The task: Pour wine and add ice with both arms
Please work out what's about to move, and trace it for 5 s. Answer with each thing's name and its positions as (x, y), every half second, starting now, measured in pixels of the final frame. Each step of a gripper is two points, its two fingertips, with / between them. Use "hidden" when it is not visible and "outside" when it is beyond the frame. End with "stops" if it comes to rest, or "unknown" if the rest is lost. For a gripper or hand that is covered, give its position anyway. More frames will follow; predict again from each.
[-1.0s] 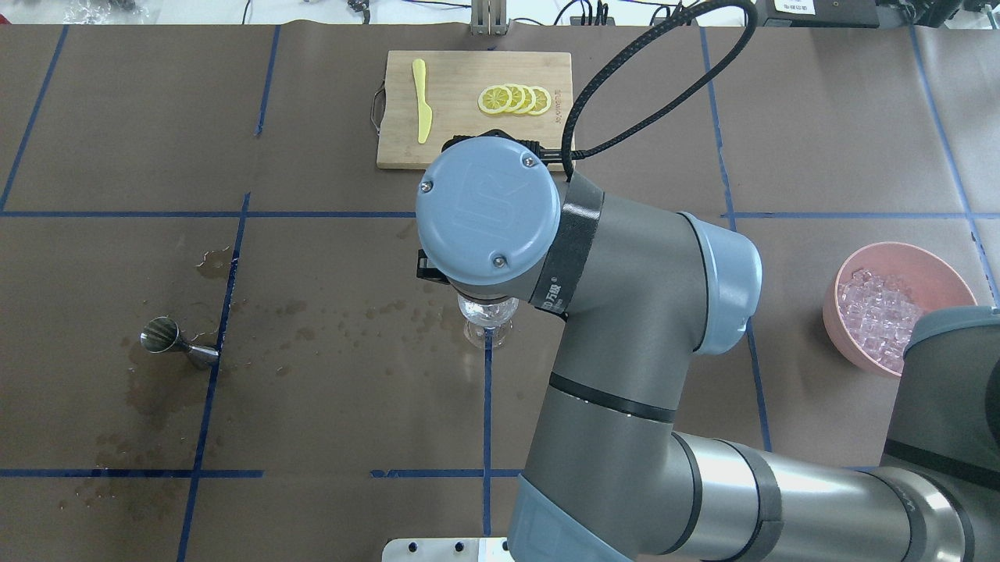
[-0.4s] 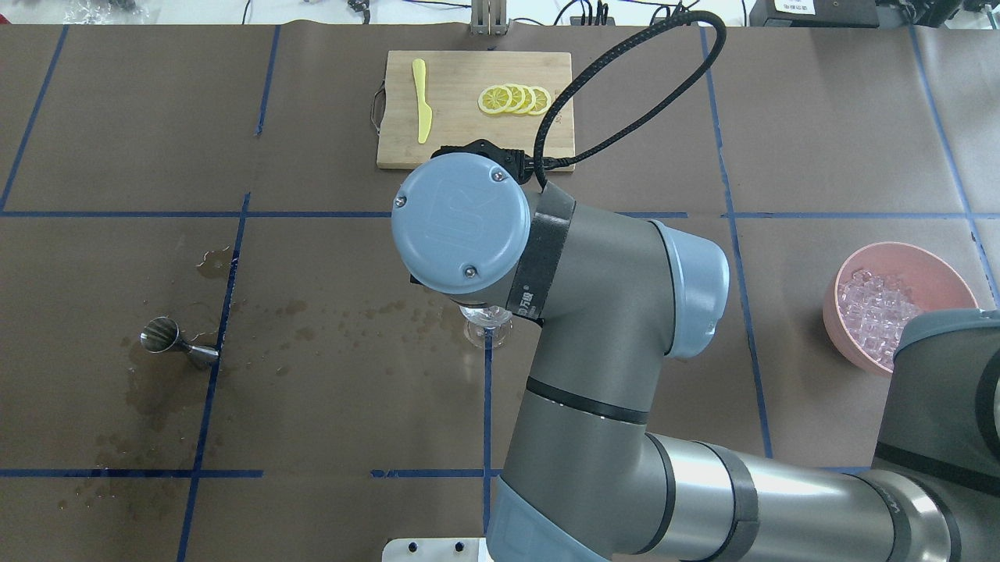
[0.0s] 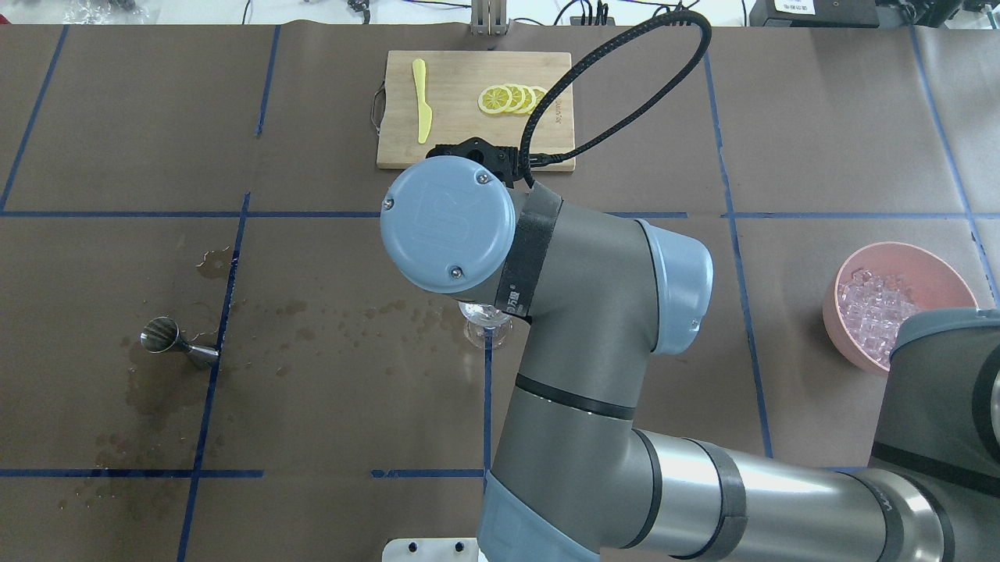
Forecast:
robot's right gripper: (470, 277)/(492, 278) (463, 276)/(502, 278) (448, 260)/(524, 263) (562, 185)/(639, 179) (753, 143)/(826, 120) (977, 175)/outside outside outside outside stops

